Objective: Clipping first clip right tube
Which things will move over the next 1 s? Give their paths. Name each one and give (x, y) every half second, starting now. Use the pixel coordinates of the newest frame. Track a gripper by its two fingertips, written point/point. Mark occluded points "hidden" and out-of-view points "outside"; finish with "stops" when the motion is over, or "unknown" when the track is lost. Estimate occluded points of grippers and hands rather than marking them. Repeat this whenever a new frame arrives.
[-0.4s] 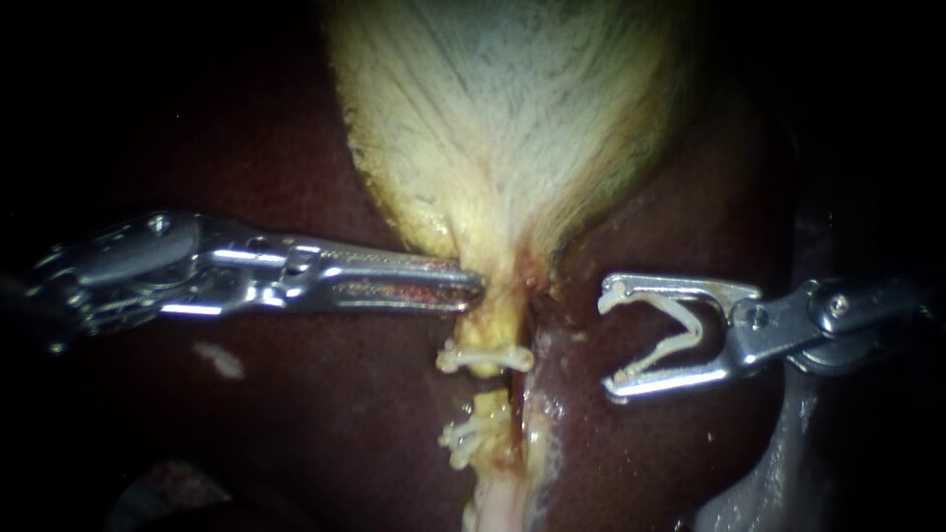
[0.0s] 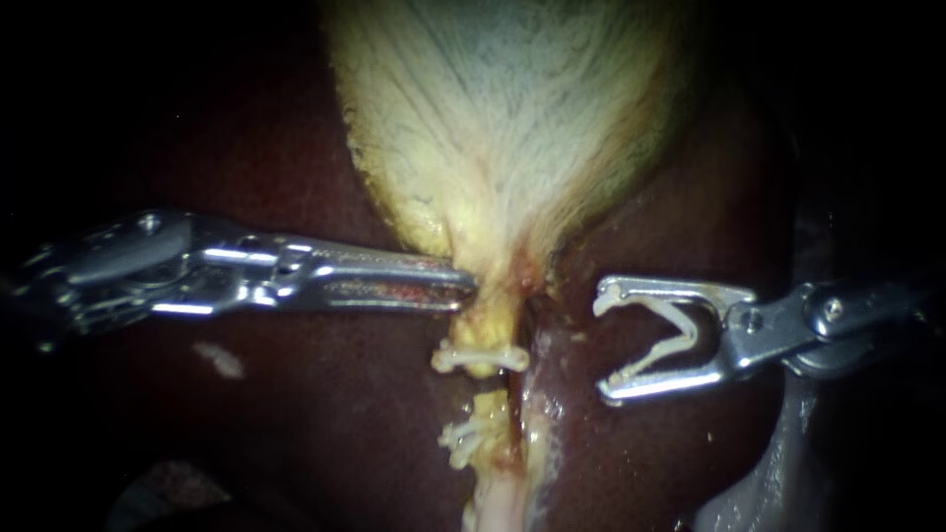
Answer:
white surgical clip: (646, 335) (563, 393) (516, 414)
left gripper: (475, 279)/(466, 303) (409, 229)/(399, 257) (412, 241)/(402, 269)
right gripper: (599, 284)/(603, 398) (522, 349)/(522, 446) (475, 369)/(477, 465)

